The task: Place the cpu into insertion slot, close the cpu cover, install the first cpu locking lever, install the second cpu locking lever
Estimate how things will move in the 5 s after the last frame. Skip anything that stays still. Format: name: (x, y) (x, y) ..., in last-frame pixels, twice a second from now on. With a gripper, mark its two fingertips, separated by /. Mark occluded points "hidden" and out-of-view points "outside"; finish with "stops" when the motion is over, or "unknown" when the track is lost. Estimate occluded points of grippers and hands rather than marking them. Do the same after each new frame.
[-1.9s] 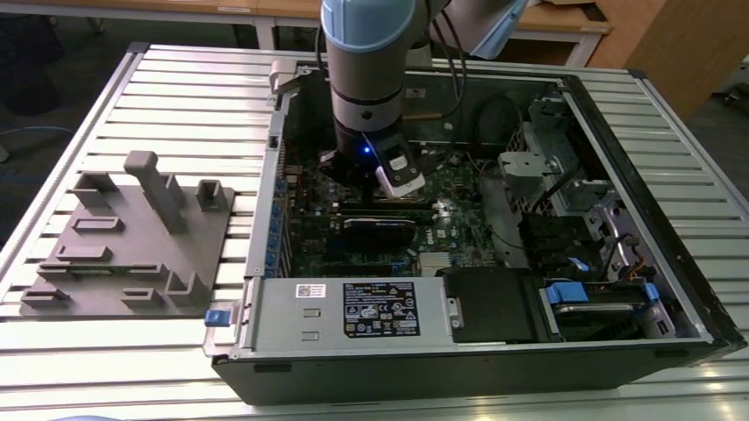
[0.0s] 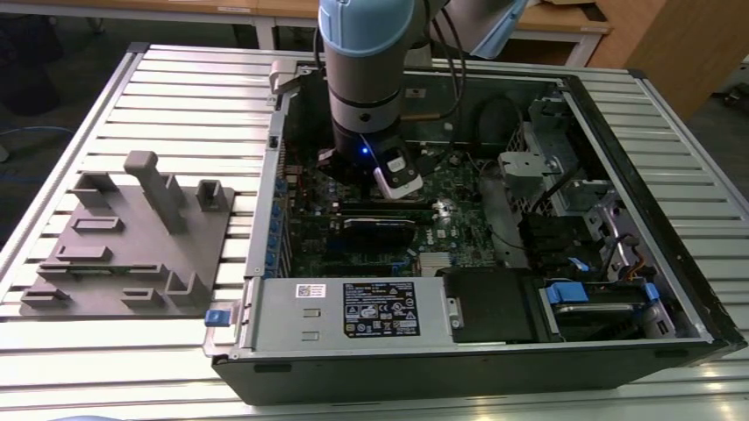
gripper: (365, 196)/(365, 196) (365, 196)/(365, 196) (365, 196)/(365, 196) (365, 195)/(365, 195) (365, 192)/(365, 192) (366, 188)/(366, 188) (366, 187)/(366, 187) (366, 186)/(366, 186) (366, 182)/(366, 182) (367, 177)/(367, 177) (367, 176)/(367, 176)

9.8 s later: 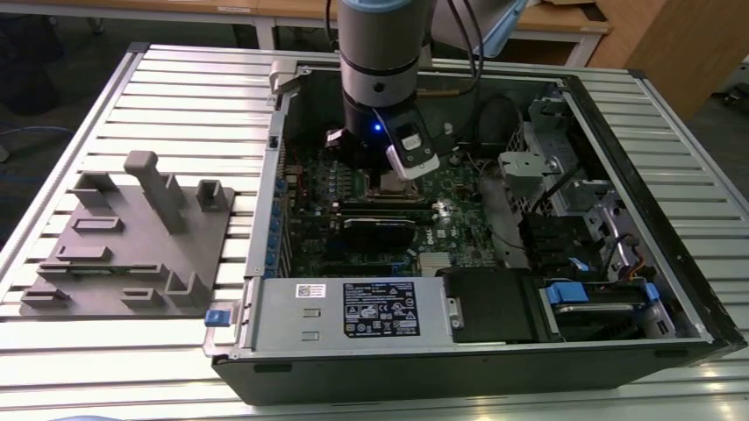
gripper: (375, 183)/(375, 183) (375, 187)/(374, 187) (375, 190)/(375, 190) (375, 190)/(375, 190) (375, 190)/(375, 190) (375, 192)/(375, 192) (375, 194)/(375, 194) (373, 198)/(373, 198) (373, 199)/(373, 199) stops

